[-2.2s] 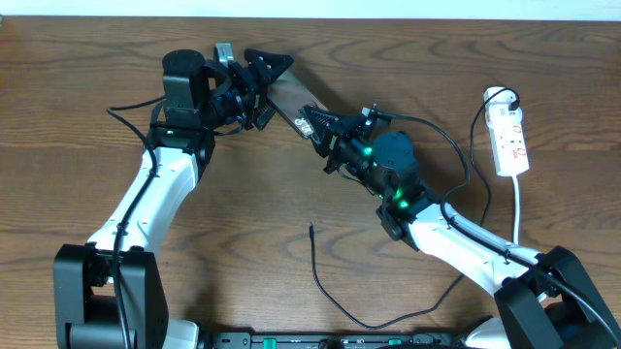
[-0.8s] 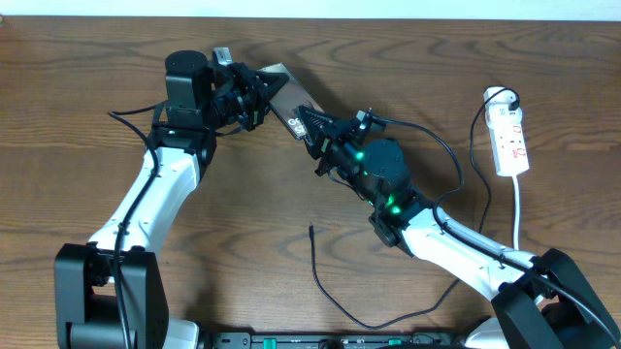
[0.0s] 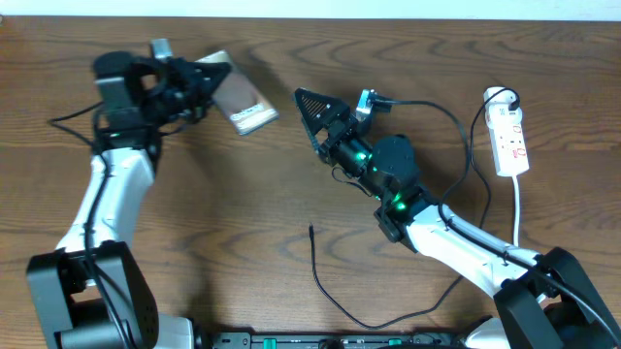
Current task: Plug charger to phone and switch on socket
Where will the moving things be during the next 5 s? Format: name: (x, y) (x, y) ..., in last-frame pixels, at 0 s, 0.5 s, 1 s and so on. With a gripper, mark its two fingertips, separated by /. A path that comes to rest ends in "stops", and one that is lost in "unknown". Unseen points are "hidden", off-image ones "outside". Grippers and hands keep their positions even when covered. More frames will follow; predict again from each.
Galaxy smartphone: (237, 93) (206, 104) (198, 111) (198, 111) (198, 110) (197, 110) (195, 109) (188, 108) stops
robot's left gripper: (228, 68)/(229, 67) (201, 80)/(201, 79) (200, 81)/(200, 80) (200, 81)/(200, 81) (199, 81)/(199, 80) (199, 80)/(199, 79) (199, 80)/(199, 79) (186, 78)/(186, 78) stops
robot's right gripper: (297, 94)/(303, 117) (293, 136)/(325, 150) (292, 193)/(337, 195) (296, 237)/(339, 239) (299, 253)/(336, 255) (298, 254)/(334, 255) (302, 251)/(326, 251) (306, 246)/(327, 246) (305, 240)/(320, 240) (308, 242)/(320, 242) (312, 243)/(315, 243)

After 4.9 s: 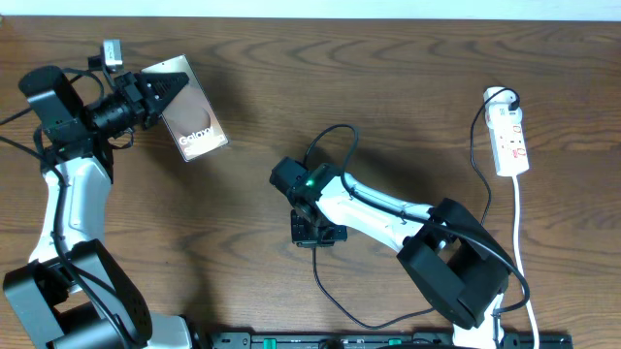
Galaxy smartphone: (185, 108) (185, 108) (185, 108) (192, 97) (198, 86) (213, 83) (218, 82) (225, 82) stops
black charger cable: (451, 287) (451, 287) (436, 272) (425, 264) (415, 255) (400, 249) (393, 245) stops
robot's left gripper: (186, 78)/(186, 78) (186, 78)/(186, 78) (186, 78)/(186, 78) (185, 78)/(186, 77) (199, 56)/(199, 55) (213, 51)/(213, 51) (220, 51)/(220, 50) (228, 51)/(228, 50) stops
robot's right gripper: (311, 243)/(316, 243) (313, 241)/(313, 241) (297, 184)/(297, 184) (301, 143)/(301, 143) (281, 156)/(281, 156) (266, 157)/(266, 157) (257, 159)/(257, 159) stops

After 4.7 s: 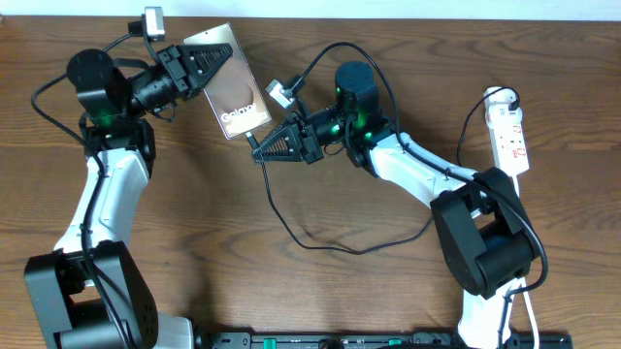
Galaxy smartphone: (227, 81) (226, 82) (225, 82) (224, 80) (222, 79) (222, 80) (223, 84) (224, 91) (187, 91) (171, 95) (186, 126)
black charger cable: (392, 244) (392, 244) (392, 243) (391, 242) (389, 240) (388, 240) (388, 240) (388, 239) (376, 228) (369, 223) (377, 236)
robot's left gripper: (229, 50)/(229, 49) (229, 50)/(229, 49) (229, 51)/(229, 50) (226, 49)/(226, 48) (225, 48)/(225, 47) (226, 50)/(226, 50) (227, 52)/(227, 51) (229, 60)/(230, 60) (188, 61)/(188, 60) (173, 63)/(173, 63) (188, 102)/(188, 101)
robot's right gripper: (255, 156)/(255, 156) (256, 155)/(256, 155) (256, 154)/(256, 154) (254, 151)/(254, 151) (252, 149)/(252, 149) (250, 150)/(250, 150) (250, 152)/(250, 152) (251, 150)/(246, 135) (252, 141)/(253, 134) (283, 126)/(310, 134) (329, 73)/(373, 79)

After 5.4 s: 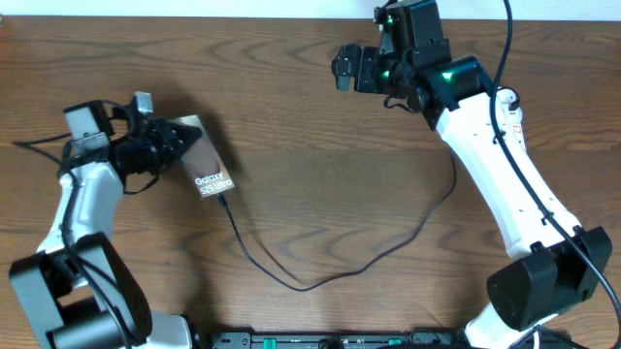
Galaxy smartphone: (200, 157) (219, 175) (219, 179) (219, 179) (219, 180) (220, 180) (220, 184) stops
black charger cable: (386, 253) (397, 260) (399, 260) (399, 260) (399, 260) (401, 262) (403, 263) stops
robot's left gripper: (199, 134)/(200, 133) (218, 159)/(219, 158) (216, 161)/(217, 160) (215, 161)/(216, 160) (212, 163)/(217, 158) (211, 167)/(221, 157) (206, 174)/(217, 164) (202, 180)/(214, 169) (197, 187)/(209, 176) (195, 189)/(212, 176) (183, 186)/(208, 171)
robot's right gripper: (335, 65)/(382, 70) (332, 72)/(379, 76) (328, 74)/(376, 77) stops

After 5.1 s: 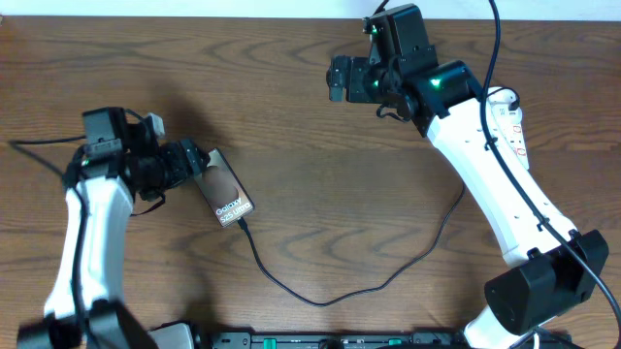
robot's left gripper: (176, 175)/(208, 157) (168, 153)/(206, 141) stops
robot's right gripper: (330, 76)/(378, 79) (374, 67)/(423, 76) (559, 50)/(603, 83) (563, 94)/(600, 112) (516, 108)/(546, 119) (494, 111)/(525, 118) (496, 111)/(528, 121) (487, 114)/(519, 124) (483, 117)/(515, 128) stops

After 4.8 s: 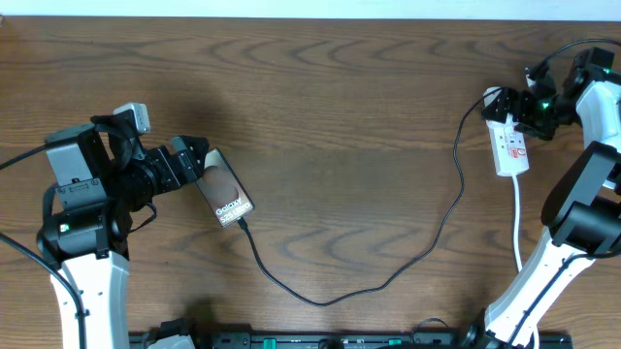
robot's left gripper: (167, 152)/(206, 141) (167, 152)/(207, 141) (167, 152)/(206, 141) (167, 152)/(206, 141) (168, 154)/(207, 143) (168, 154)/(207, 143) (170, 153)/(210, 143) (162, 162)/(205, 152) (151, 156)/(203, 157) (152, 184)/(204, 186) (149, 203)/(196, 195)
robot's right gripper: (482, 113)/(513, 126) (482, 113)/(514, 130) (497, 132)/(532, 154) (530, 135)/(573, 159) (573, 91)/outside (576, 87)/outside stops

